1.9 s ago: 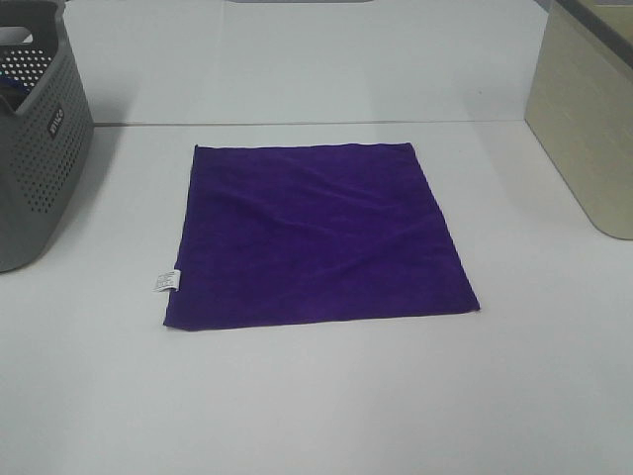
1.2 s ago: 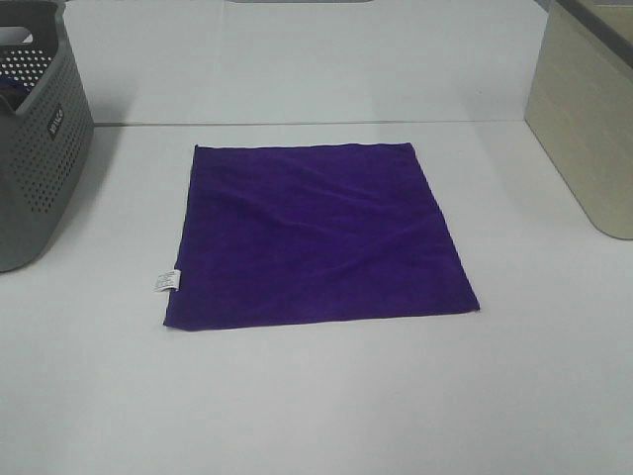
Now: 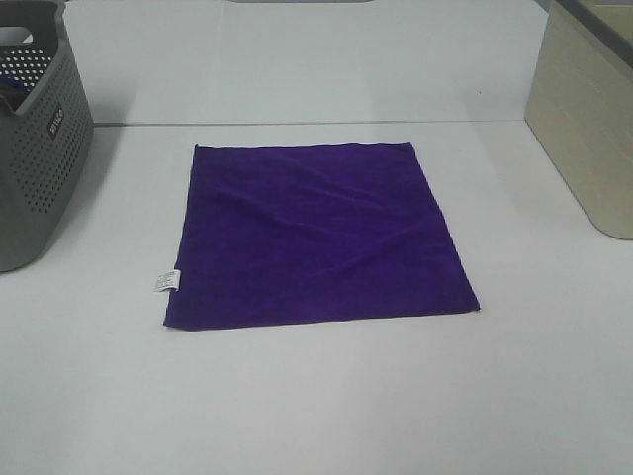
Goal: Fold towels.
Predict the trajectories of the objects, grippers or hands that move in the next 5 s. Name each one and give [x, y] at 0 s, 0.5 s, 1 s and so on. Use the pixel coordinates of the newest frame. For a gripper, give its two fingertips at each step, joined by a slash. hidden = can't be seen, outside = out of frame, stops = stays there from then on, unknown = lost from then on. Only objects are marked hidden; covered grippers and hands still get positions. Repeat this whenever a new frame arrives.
left gripper: outside outside outside outside outside [0, 205]/[109, 212] [32, 224]/[135, 227] [80, 253]/[175, 251] [128, 282]/[215, 274] [144, 287]/[227, 276] [154, 288]/[234, 274]
right gripper: outside outside outside outside outside [510, 195]/[606, 201] [495, 211]/[585, 221] [472, 236]/[553, 250] [449, 260]/[521, 280] [442, 261]/[511, 284] [437, 258]/[505, 283]

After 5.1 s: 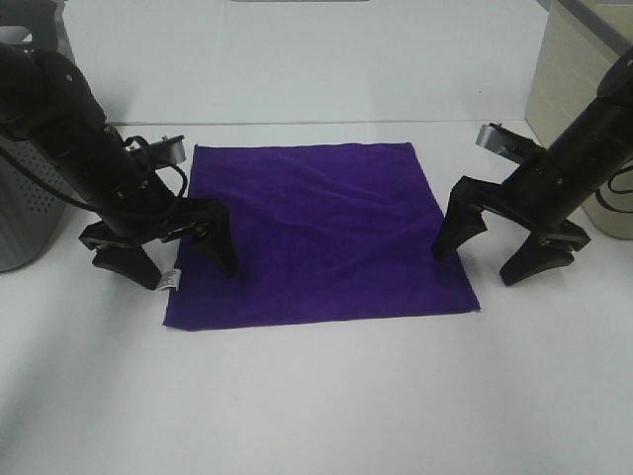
purple towel: [316, 237] [317, 236] [318, 229] [317, 218] [316, 206] [315, 199] [314, 195] stops
left gripper: [154, 288]/[234, 274] [181, 295]/[252, 282] [230, 288]/[276, 286] [226, 249]/[258, 247] [223, 209]/[241, 208] [213, 185]/[236, 185] [200, 172]/[241, 172] [186, 158]/[245, 159] [145, 145]/[209, 144] [154, 184]/[214, 173] [183, 196]/[246, 184]
right gripper: [437, 258]/[505, 283] [409, 274]/[462, 290] [396, 279]/[414, 283] [396, 239]/[411, 240] [396, 199]/[407, 197] [390, 179]/[411, 177] [380, 173]/[420, 171] [371, 167]/[430, 165] [405, 141]/[472, 131] [422, 131]/[493, 122] [420, 131]/[491, 123]

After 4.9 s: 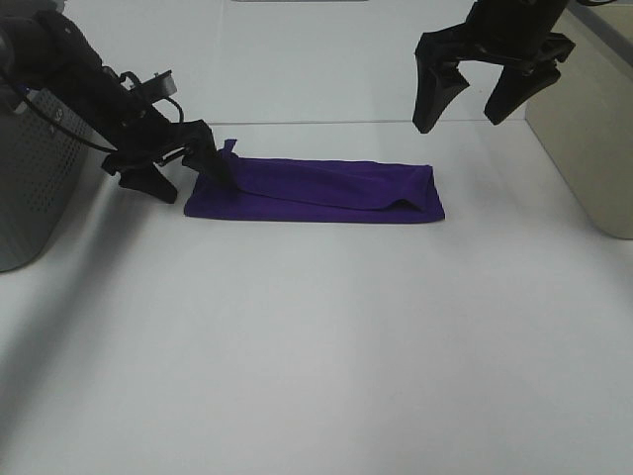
purple towel: [314, 191] [324, 191] [310, 187] [294, 183] [300, 183] [312, 184] [315, 192] [314, 197] stops
left gripper: [172, 201]/[233, 189] [212, 184]/[279, 169] [229, 159]/[272, 152] [245, 133]/[261, 135] [276, 123]/[305, 126] [311, 118]/[363, 119] [348, 131]/[409, 124] [354, 125]/[414, 113] outside outside outside
right gripper: [421, 132]/[493, 123] [416, 131]/[487, 124] [412, 118]/[485, 114] [409, 104]/[483, 104] [417, 73]/[494, 75] [427, 37]/[508, 41] [432, 21]/[514, 26] outside outside outside outside

